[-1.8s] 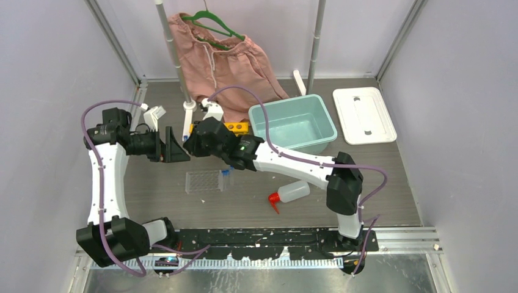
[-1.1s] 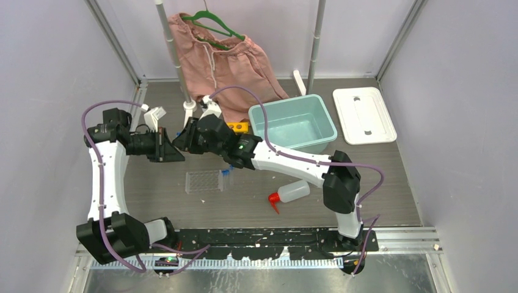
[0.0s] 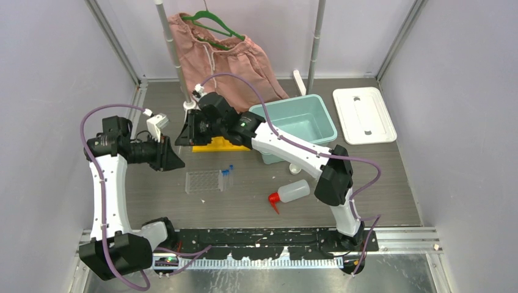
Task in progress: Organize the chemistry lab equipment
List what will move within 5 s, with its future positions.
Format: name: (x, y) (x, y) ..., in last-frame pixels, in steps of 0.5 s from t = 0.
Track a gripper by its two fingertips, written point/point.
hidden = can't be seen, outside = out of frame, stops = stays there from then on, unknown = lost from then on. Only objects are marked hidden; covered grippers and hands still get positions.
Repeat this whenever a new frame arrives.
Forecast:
blue-capped test tube: (180, 148) (206, 152) hidden hidden hidden hidden hidden hidden hidden hidden (192, 174)
robot's left gripper: (182, 162)/(185, 164) (169, 159)/(186, 162) (156, 161)/(174, 157) stops
robot's right gripper: (177, 143)/(180, 143) (203, 143)/(207, 142) (187, 163)/(189, 160) (183, 170)/(185, 168) (180, 166)/(183, 163) (183, 156)/(186, 154) (185, 161)/(188, 158) (186, 164)/(188, 161) (183, 169)/(189, 164) (190, 157)/(205, 149) (229, 168)/(237, 167)

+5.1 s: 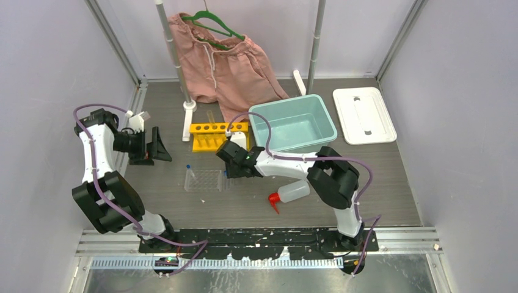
blue-capped test tube: (233, 176) (234, 176) (235, 174) (208, 155) (182, 144) (173, 143) (173, 142) (173, 143) (174, 144) (189, 154) hidden
robot's left gripper: (154, 163)/(171, 159) (154, 163)/(171, 158) (156, 162)/(172, 157) (165, 157)/(176, 154) (171, 154)/(178, 153) (175, 154)/(178, 154) (176, 155)/(176, 155) (177, 156)/(178, 156) (177, 157)/(179, 157) (163, 158)/(178, 158) (152, 159)/(170, 154)
robot's right gripper: (231, 172)/(239, 171) (232, 173)/(239, 172) (238, 170)/(239, 170) (209, 147)/(210, 147) (177, 143)/(179, 143) (169, 143)/(171, 144) (168, 139)/(179, 141) (165, 137)/(174, 138) (172, 143)/(173, 143) (195, 143)/(197, 142) (181, 171)/(183, 169)

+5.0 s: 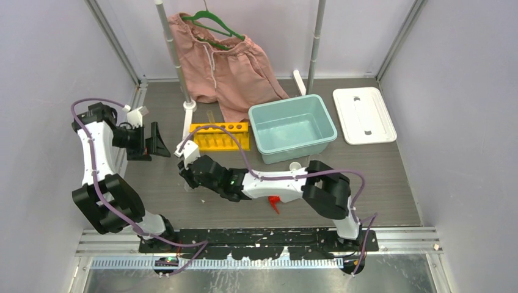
robot's right gripper: (181, 172)/(183, 170) (181, 173)/(183, 171) (181, 175)/(183, 173) (181, 177)/(183, 175) (181, 177)/(183, 175) (183, 176)/(185, 174) (189, 179)/(191, 177) (187, 183)/(204, 168) (216, 159)/(235, 154) (233, 171)/(247, 171) (230, 175)/(240, 174)

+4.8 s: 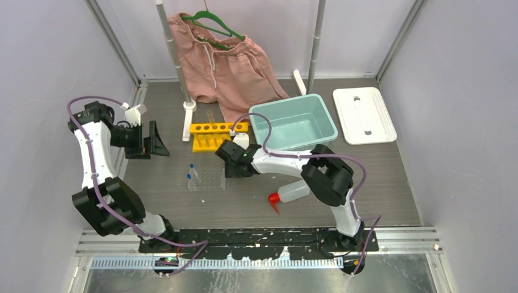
blue-capped test tube: (230, 180) (230, 180) (209, 166) (188, 152) (181, 151) (180, 151) (179, 151) (191, 153) hidden hidden hidden
robot's left gripper: (151, 157)/(169, 153) (152, 159)/(170, 155) (162, 157)/(177, 155) (177, 156)/(186, 156) (182, 156)/(184, 156) (182, 158)/(183, 159) (181, 161)/(182, 161) (176, 158)/(186, 163) (153, 152)/(174, 155) (147, 155)/(170, 157) (148, 155)/(170, 157)
robot's right gripper: (230, 174)/(241, 174) (235, 174)/(239, 174) (232, 154)/(233, 154) (185, 134)/(187, 134) (177, 137)/(179, 137) (171, 136)/(186, 136) (175, 143)/(182, 143) (180, 146)/(183, 145) (207, 152)/(210, 150) (199, 159)/(201, 157) (202, 161)/(205, 160)

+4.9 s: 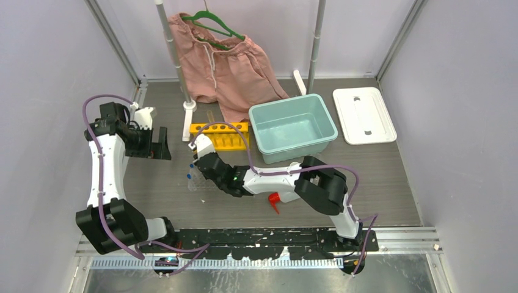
blue-capped test tube: hidden hidden hidden hidden hidden hidden hidden hidden (227, 181) (226, 173) (213, 153)
robot's left gripper: (148, 155)/(170, 157) (148, 156)/(170, 157) (148, 156)/(170, 157) (148, 156)/(170, 157) (148, 157)/(171, 158) (148, 157)/(171, 158) (148, 158)/(171, 159) (148, 158)/(171, 159) (148, 158)/(170, 159) (149, 157)/(171, 159) (167, 154)/(183, 155)
robot's right gripper: (202, 161)/(205, 160) (202, 161)/(204, 159) (203, 161)/(205, 159) (203, 161)/(206, 160) (206, 164)/(209, 163) (205, 168)/(220, 160) (222, 163)/(229, 162) (229, 177)/(235, 177) (227, 175)/(234, 175) (235, 171)/(238, 170) (208, 136)/(211, 136)

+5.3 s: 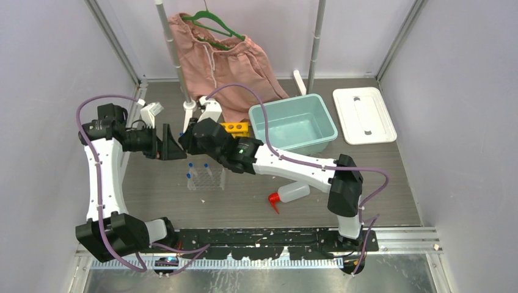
blue-capped test tube: (183, 143) (180, 142) (177, 146) (178, 147) (195, 155) hidden hidden hidden hidden hidden hidden
robot's left gripper: (174, 153)/(187, 155) (180, 155)/(182, 155) (179, 159)/(181, 160) (179, 161)/(180, 162) (170, 159)/(185, 164) (160, 159)/(179, 160) stops
robot's right gripper: (181, 139)/(184, 138) (176, 139)/(179, 139) (175, 138)/(184, 138) (176, 141)/(178, 141) (197, 144)/(199, 143) (205, 167)/(207, 166) (201, 166)/(203, 164) (203, 169)/(205, 168) (206, 168)/(208, 167) stops

